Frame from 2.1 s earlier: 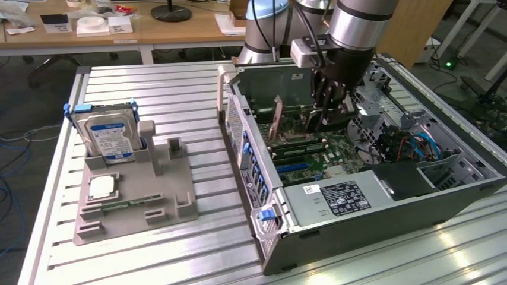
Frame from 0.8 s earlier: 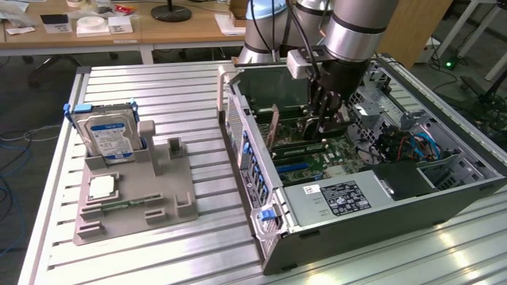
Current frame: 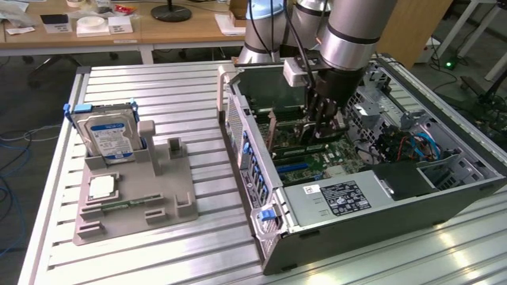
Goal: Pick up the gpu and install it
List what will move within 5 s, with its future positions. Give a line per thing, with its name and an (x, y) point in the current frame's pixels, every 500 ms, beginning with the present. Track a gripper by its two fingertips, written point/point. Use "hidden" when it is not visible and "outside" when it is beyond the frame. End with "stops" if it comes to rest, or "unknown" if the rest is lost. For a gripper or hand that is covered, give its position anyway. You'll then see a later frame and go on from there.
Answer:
graphics card with black heatsink: (304, 135) (303, 137) (302, 140) (301, 142) (300, 145) (300, 147) (299, 149) (298, 150) stops
black robot gripper: (314, 139)/(313, 133) (313, 141)/(312, 135) (312, 143)/(311, 138) (311, 146)/(310, 140) (310, 148)/(308, 143) (309, 150)/(307, 145) (307, 152)/(306, 146) (306, 153)/(305, 148) (305, 155)/(304, 149) stops

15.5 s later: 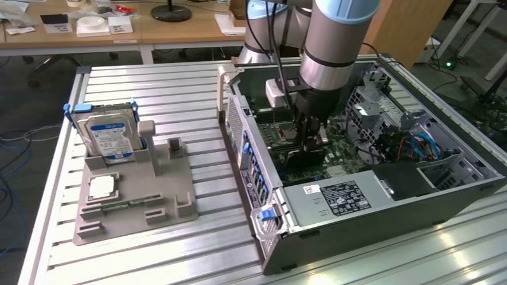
black robot gripper: (304, 155)/(299, 143) (305, 150)/(300, 139) (304, 148)/(302, 141) (303, 146)/(302, 143) (303, 146)/(302, 143) (303, 146)/(302, 143) (302, 146)/(301, 143) (301, 146)/(300, 142) (299, 145)/(298, 142) (296, 145)/(296, 142) (294, 145)/(293, 142)

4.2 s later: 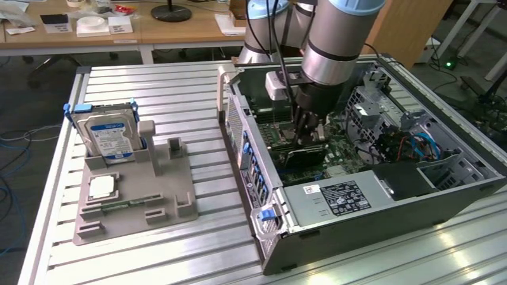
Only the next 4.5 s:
black robot gripper: (298, 145)/(297, 142) (295, 145)/(294, 142) (293, 145)/(292, 142) (290, 146)/(289, 142) (288, 146)/(288, 143) (287, 148)/(286, 145) (286, 150)/(285, 146) (285, 152)/(285, 148) (286, 149)/(285, 146) (286, 146)/(285, 143)

